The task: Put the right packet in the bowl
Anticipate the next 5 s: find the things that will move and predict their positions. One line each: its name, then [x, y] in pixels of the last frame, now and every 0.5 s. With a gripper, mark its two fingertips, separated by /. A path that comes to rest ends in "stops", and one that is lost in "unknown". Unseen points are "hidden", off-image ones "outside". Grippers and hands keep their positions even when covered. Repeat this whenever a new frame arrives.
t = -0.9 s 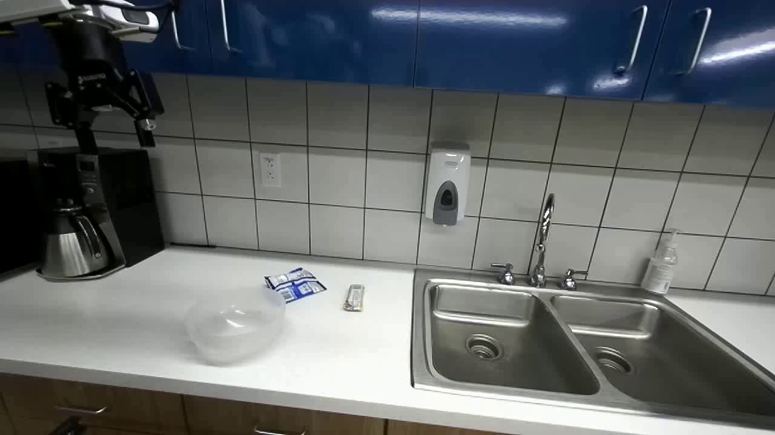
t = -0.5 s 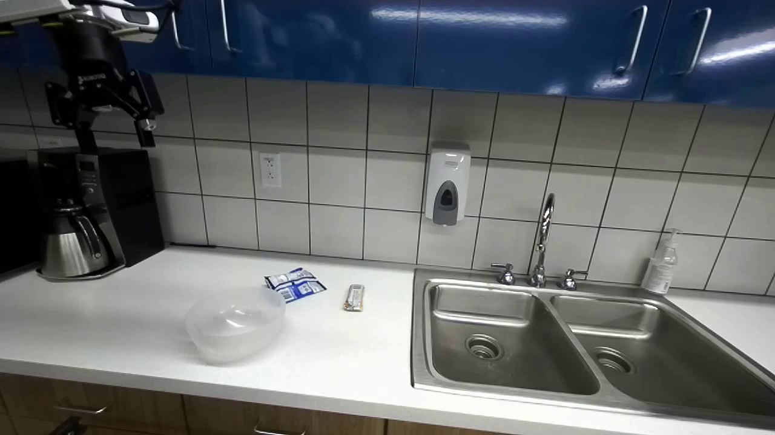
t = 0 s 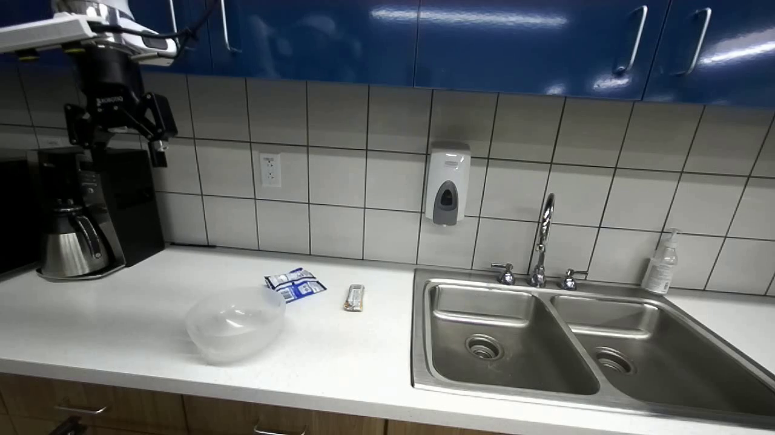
gripper: [162, 167]/[108, 173] [223, 214]/[174, 216] [292, 233]/[245, 235] [342, 244]/[300, 247] [367, 256]/[330, 259] [369, 274]/[335, 277] [369, 287]/[336, 289] [367, 290]/[336, 293] [365, 293]/[335, 296] [365, 295]/[336, 298] [361, 296]/[347, 297]

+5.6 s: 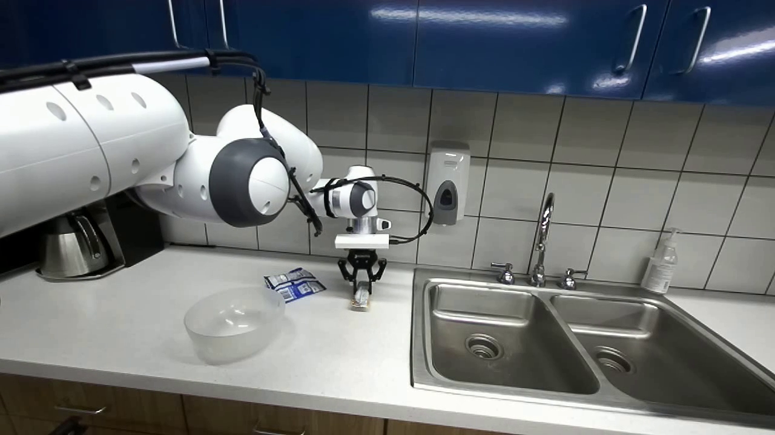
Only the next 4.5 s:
silver and yellow snack packet: [361, 296] [352, 273] [339, 256] [315, 260] [293, 277] [266, 290] [239, 303] [235, 311] [235, 322] [236, 333]
gripper: [370, 295]/[356, 295] [369, 266]/[356, 266] [348, 253]/[335, 253] [325, 257]/[311, 257] [306, 274]/[292, 273] [277, 288]/[260, 288] [249, 300]/[230, 301] [245, 310]/[227, 310] [253, 312]/[235, 311] [263, 307]/[227, 306]

